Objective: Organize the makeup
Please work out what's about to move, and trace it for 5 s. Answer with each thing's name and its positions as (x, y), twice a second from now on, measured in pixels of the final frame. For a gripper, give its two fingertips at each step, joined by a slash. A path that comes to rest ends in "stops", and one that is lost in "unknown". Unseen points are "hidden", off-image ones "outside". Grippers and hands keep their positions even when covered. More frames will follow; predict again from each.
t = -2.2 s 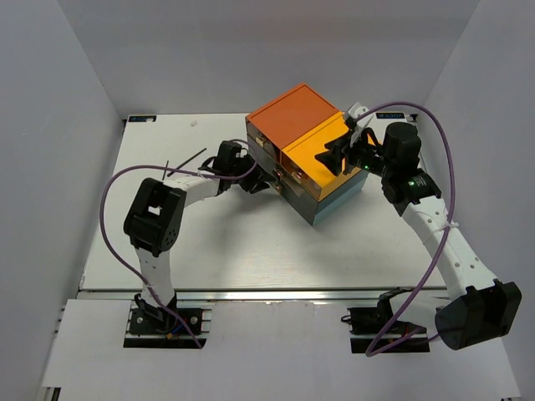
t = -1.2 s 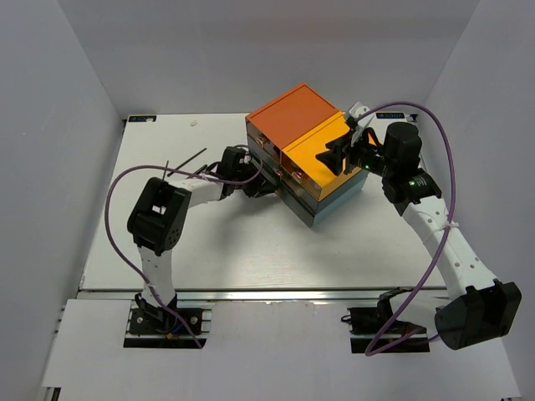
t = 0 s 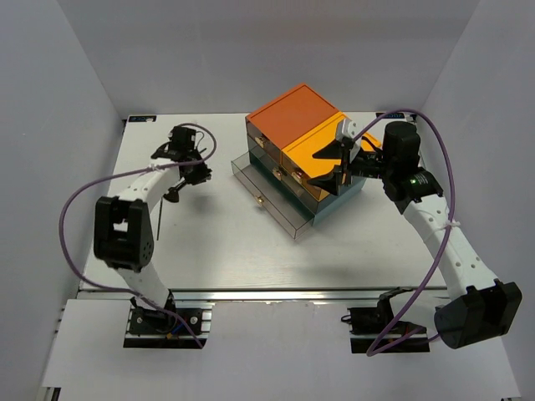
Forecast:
large black powder brush: (185, 183) (185, 183) (185, 183) (186, 184) (200, 184) (237, 178) (266, 179) (270, 187) stops
robot's left gripper: (207, 179)/(210, 178) (189, 178)/(201, 181) (185, 174)/(196, 178) (187, 176)/(196, 178) (199, 180)/(201, 181) (235, 164)/(237, 162) (256, 167)/(257, 164) (262, 171)/(264, 166) (217, 157)/(218, 156) (149, 209)/(175, 209) (155, 218)/(168, 216)
robot's right gripper: (306, 180)/(312, 156) (307, 184)/(313, 159) (306, 184)/(312, 161) (306, 182)/(312, 159) (306, 180)/(313, 157) (308, 183)/(314, 159) (310, 185)/(317, 160) (310, 186)/(318, 161) (310, 189)/(318, 165) (304, 185)/(311, 162) (244, 198)/(246, 175)

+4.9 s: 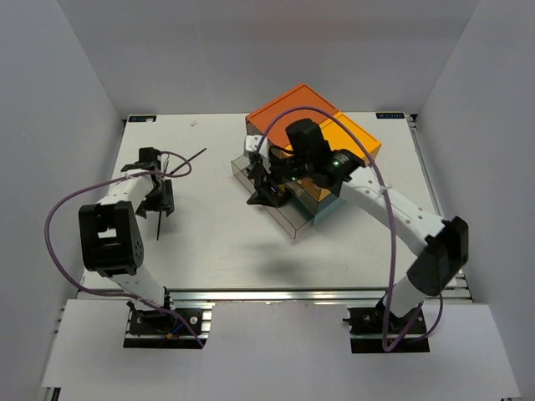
long thin black makeup brush: (160, 216) (156, 216) (157, 216) (158, 216) (183, 201) (202, 199) (212, 270) (197, 293) (193, 297) stops
robot's left gripper: (146, 217)/(166, 215) (157, 213)/(168, 211) (154, 211)/(162, 210) (158, 215)/(158, 215) (189, 197)/(189, 197) (237, 165)/(237, 165) (223, 186)/(231, 179) (195, 190)/(195, 190) (194, 191)/(194, 191) (162, 174)/(183, 156) (120, 167)/(144, 147)
robot's right gripper: (247, 202)/(248, 178) (243, 195)/(246, 174) (244, 198)/(247, 177) (246, 200)/(249, 178) (240, 200)/(246, 184) (233, 201)/(243, 193) (249, 213)/(248, 191) (258, 260)/(250, 236) (254, 258)/(249, 234) (224, 277)/(224, 271) (186, 295)/(191, 288)

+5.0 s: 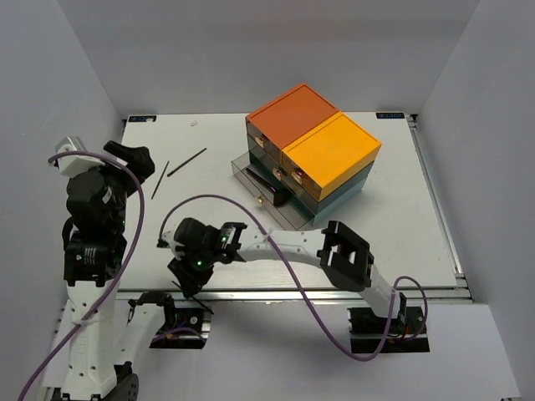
long thin black makeup brush: (192, 297) (192, 297) (192, 297) (192, 296) (187, 265) (245, 140) (260, 169) (262, 184) stops
robot's left gripper: (120, 167)/(144, 147) (119, 175)/(143, 155) (121, 178)/(145, 158) (120, 181)/(145, 161) (123, 176)/(148, 157) (157, 172)/(182, 159) (168, 182)/(192, 174) (165, 178)/(190, 171) (174, 160)/(192, 158) (184, 151)/(201, 154) (182, 159)/(194, 162)
robot's right gripper: (186, 295)/(191, 288) (187, 302)/(196, 292) (189, 303)/(198, 295) (194, 301)/(194, 301) (186, 267)/(186, 267) (248, 138)/(248, 138) (261, 168)/(261, 168) (256, 183)/(262, 174) (249, 178)/(250, 176) (278, 179)/(277, 154) (281, 171)/(282, 149)

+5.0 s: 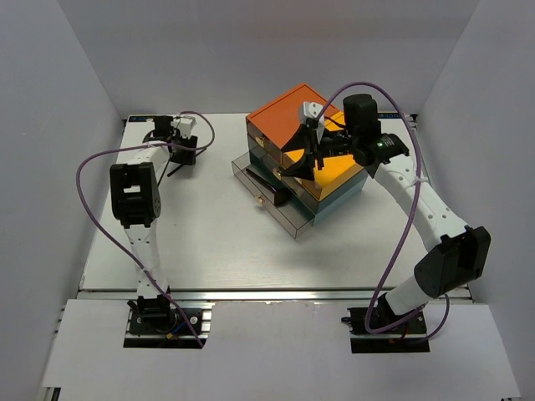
slim black makeup brush: (186, 162) (188, 168) (192, 181) (200, 187) (221, 176) (248, 174) (257, 179) (262, 183) stops
robot's left gripper: (182, 159)/(195, 162) (188, 169)/(190, 169) (194, 186)/(194, 186) (197, 190)/(197, 190) (214, 178)/(214, 178) (253, 168)/(253, 168) (256, 171)/(258, 163) (167, 130)/(185, 124) (147, 184)/(167, 188) (151, 183)/(166, 185) (164, 181)/(165, 182)
robot's right gripper: (280, 173)/(281, 151) (288, 164)/(290, 143) (292, 167)/(293, 145) (295, 174)/(297, 151) (297, 179)/(299, 155) (300, 181)/(302, 157) stops

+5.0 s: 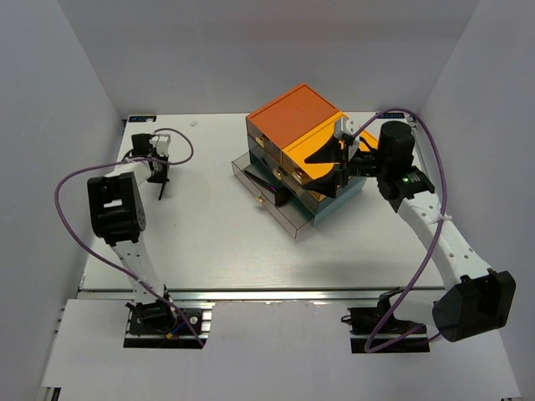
short thin black makeup pencil: (164, 180) (169, 184) (177, 191) (186, 188) (225, 176) (253, 176) (262, 179) (264, 182) (266, 181) (268, 180) hidden
robot's left gripper: (163, 181)/(165, 181) (167, 182)/(167, 182) (178, 190)/(178, 190) (185, 188)/(185, 188) (224, 174)/(224, 174) (260, 165)/(260, 165) (261, 171)/(262, 167) (258, 167)/(258, 167) (253, 183)/(254, 180) (254, 179)/(254, 179) (251, 183)/(251, 183)
robot's right gripper: (301, 185)/(304, 161) (302, 182)/(305, 158) (303, 182)/(306, 157) (304, 182)/(307, 157) (304, 183)/(307, 159) (307, 185)/(310, 160) (308, 185)/(312, 160) stops

